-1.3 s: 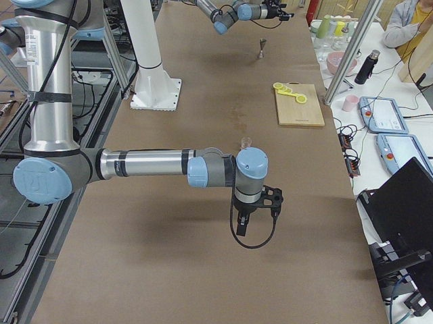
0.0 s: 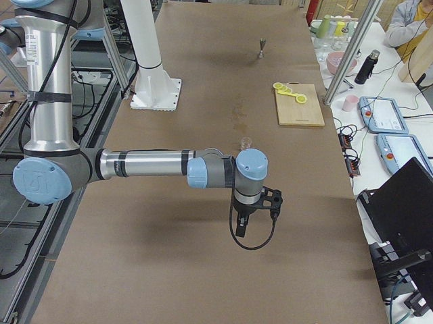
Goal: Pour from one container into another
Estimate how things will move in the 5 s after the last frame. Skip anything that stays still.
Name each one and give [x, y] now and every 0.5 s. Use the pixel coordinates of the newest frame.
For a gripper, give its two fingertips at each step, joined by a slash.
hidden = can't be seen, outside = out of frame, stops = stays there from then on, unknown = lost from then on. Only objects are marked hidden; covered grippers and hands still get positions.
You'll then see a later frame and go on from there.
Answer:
robot's left gripper: outside outside/[285, 3] outside/[271, 2] outside outside outside stops

